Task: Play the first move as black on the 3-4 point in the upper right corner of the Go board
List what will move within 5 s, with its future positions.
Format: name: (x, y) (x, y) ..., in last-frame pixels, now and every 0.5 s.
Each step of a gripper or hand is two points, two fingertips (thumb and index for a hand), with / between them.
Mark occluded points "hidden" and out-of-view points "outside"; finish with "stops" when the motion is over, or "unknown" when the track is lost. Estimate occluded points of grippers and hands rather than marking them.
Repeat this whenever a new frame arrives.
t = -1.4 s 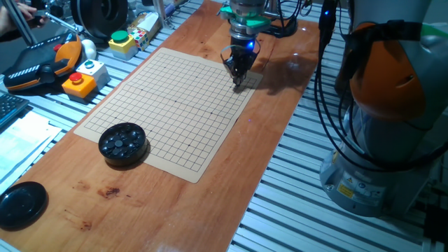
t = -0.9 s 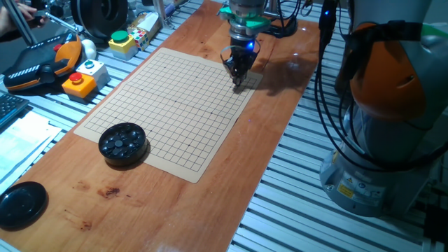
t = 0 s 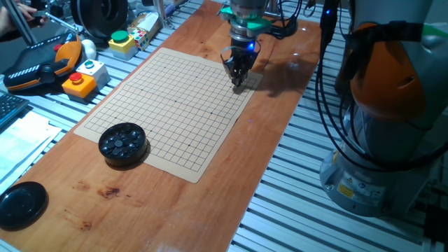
human hand: (36, 10)/(46, 20) (37, 10)/(46, 20) (37, 10)/(46, 20) (37, 11)/(46, 19) (37, 11)/(46, 19) (37, 11)/(46, 19) (37, 10)/(46, 18) (36, 8)/(45, 16) (33, 4)/(41, 11) (29, 0)/(36, 4) outside
gripper: (235, 84)/(239, 82) (235, 84)/(239, 82) (235, 84)/(239, 82) (235, 84)/(238, 82) (235, 84)/(239, 82) (235, 83)/(239, 81) (235, 83)/(239, 81) (235, 81)/(238, 79) (235, 71)/(236, 70) (231, 60)/(231, 60) (230, 44)/(230, 44)

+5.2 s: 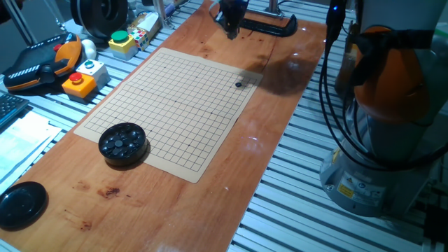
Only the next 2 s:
gripper: (232, 38)/(232, 38) (237, 32)/(237, 32) stops

